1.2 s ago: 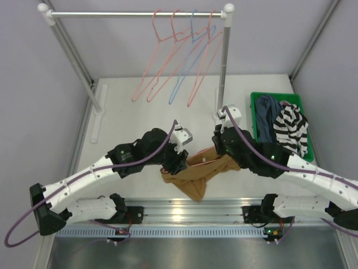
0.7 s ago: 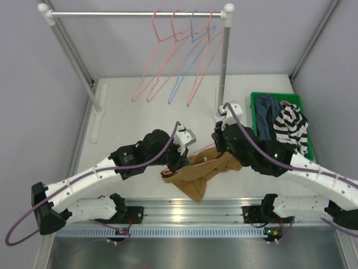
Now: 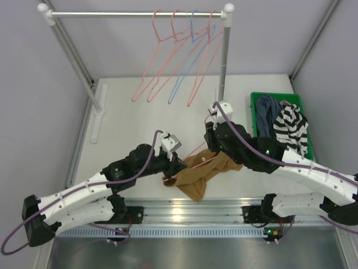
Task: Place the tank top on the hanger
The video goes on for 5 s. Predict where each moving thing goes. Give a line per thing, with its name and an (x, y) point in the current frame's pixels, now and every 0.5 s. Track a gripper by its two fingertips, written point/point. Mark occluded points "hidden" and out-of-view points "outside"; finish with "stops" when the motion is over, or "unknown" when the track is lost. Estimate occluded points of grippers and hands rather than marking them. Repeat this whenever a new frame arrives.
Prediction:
brown tank top: (200, 171) (200, 169) (199, 166) (197, 163) (174, 150) (142, 131) (129, 117) (119, 105) (109, 94) (107, 95) (105, 96)
pink wire hanger: (196, 152) (190, 149) (182, 146) (170, 142) (145, 125) (115, 102) (105, 83) (93, 67) (83, 52) (79, 53) (74, 55)
robot's left gripper: (186, 164)/(187, 165) (181, 165)/(182, 166) (174, 166)/(175, 166) (165, 164)/(165, 164) (139, 146)/(140, 146) (115, 118)/(116, 118) (104, 99)/(105, 99) (93, 89)/(94, 88) (82, 77)/(83, 77) (75, 70)/(76, 70) (73, 75)/(74, 74)
robot's right gripper: (205, 135)/(210, 133) (197, 138)/(215, 131) (198, 135)/(219, 127) (204, 130)/(226, 123) (208, 129)/(230, 123) (209, 131)/(231, 124) (208, 133)/(230, 123) (206, 130)/(228, 120) (200, 132)/(222, 120) (193, 133)/(214, 120) (193, 134)/(214, 120)

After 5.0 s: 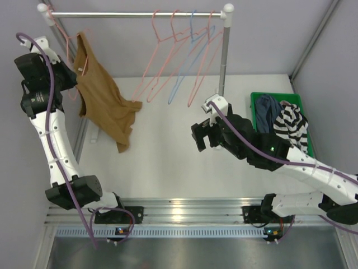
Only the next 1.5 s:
robot's left gripper: (73, 75)/(74, 74) (66, 77)/(74, 75) (60, 75)/(70, 71) (113, 78)/(121, 77)
robot's right gripper: (193, 134)/(214, 120) (192, 133)/(212, 120) (192, 134)/(212, 120) (200, 138)/(221, 125)

